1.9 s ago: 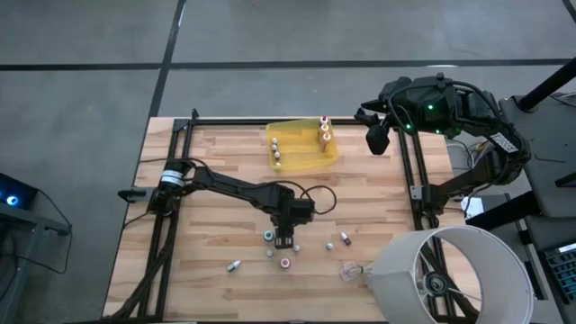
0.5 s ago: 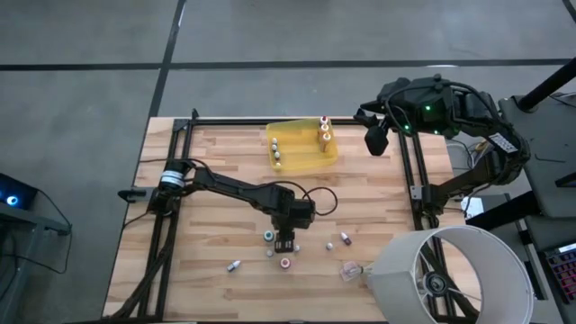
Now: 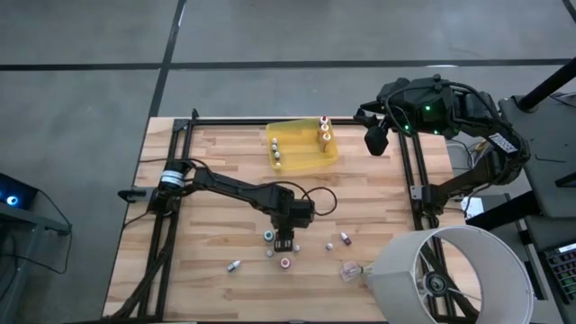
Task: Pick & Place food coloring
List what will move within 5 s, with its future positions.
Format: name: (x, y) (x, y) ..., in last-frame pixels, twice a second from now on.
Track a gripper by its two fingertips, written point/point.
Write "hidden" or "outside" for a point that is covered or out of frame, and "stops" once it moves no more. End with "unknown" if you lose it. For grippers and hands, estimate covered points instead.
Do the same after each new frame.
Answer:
robot's left gripper: (289, 230)/(289, 237) (287, 230)/(287, 237) (290, 231)/(290, 237) (291, 231)/(291, 237) (290, 231)/(290, 237) (290, 232)/(290, 235) (292, 230)/(291, 233) (294, 213)/(294, 215) (301, 179)/(301, 182) (294, 149)/(295, 151) (284, 125)/(285, 127)

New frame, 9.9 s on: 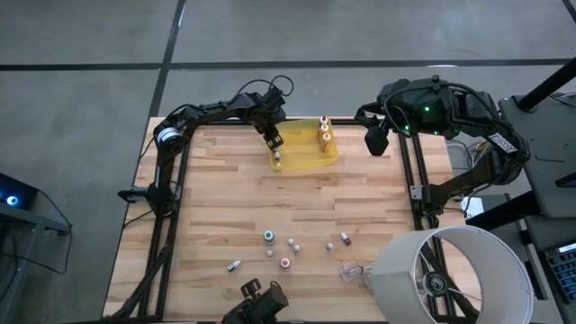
robot's left gripper: (272, 133)/(274, 136) (271, 132)/(274, 136) (275, 123)/(277, 127) (275, 123)/(276, 124) (281, 135)/(281, 135) (285, 168)/(285, 168) (281, 196)/(281, 196) (271, 211)/(271, 211) (271, 213)/(271, 213) (269, 212)/(267, 222) (263, 220)/(260, 231)

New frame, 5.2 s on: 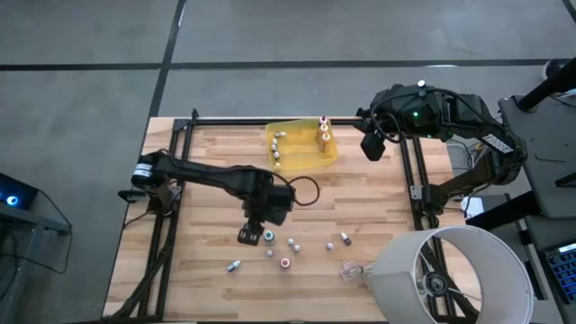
large teal food coloring bottle: (268, 237) (268, 237) (268, 237) (268, 237) (269, 238) (269, 238) (269, 238) (271, 234) (283, 198) (287, 162) (289, 133)
robot's left gripper: (262, 223)/(258, 234) (261, 226)/(258, 236) (270, 225)/(265, 236) (272, 229)/(267, 239) (273, 232)/(268, 243) (270, 232)/(265, 242) (270, 232)/(266, 241) (270, 233)/(268, 238) (283, 195)/(282, 200) (283, 138)/(285, 143) (284, 123)/(286, 128)

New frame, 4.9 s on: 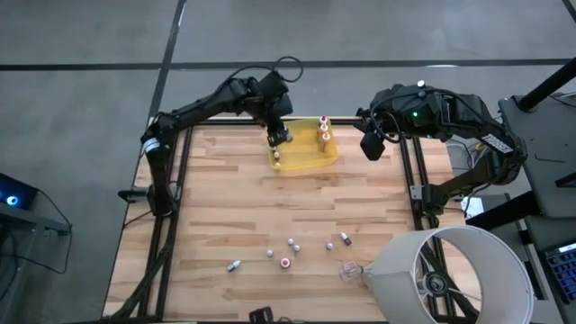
large teal food coloring bottle: (287, 135) (297, 124) (294, 129) (292, 129) (290, 128) (289, 128) (289, 129) (289, 129) (289, 129) (289, 129) hidden
robot's left gripper: (282, 125)/(283, 130) (292, 114)/(294, 119) (292, 121)/(294, 125) (290, 121)/(291, 125) (289, 120)/(290, 124) (288, 122)/(290, 126) (288, 121)/(290, 127) (290, 116)/(292, 123) (290, 107)/(293, 114) (288, 120)/(290, 129) (285, 159)/(286, 168)

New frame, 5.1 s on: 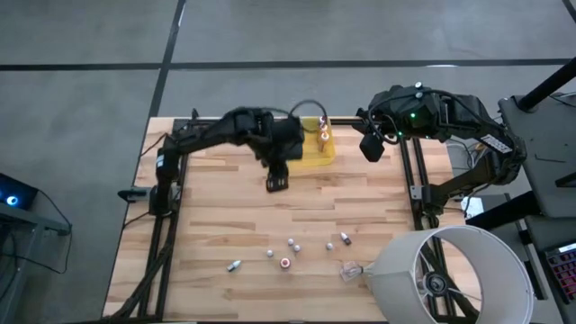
robot's left gripper: (285, 168)/(286, 177) (277, 211)/(276, 221) (271, 229)/(267, 239) (277, 245)/(272, 255) (290, 253)/(285, 263) (289, 260)/(285, 270) stops

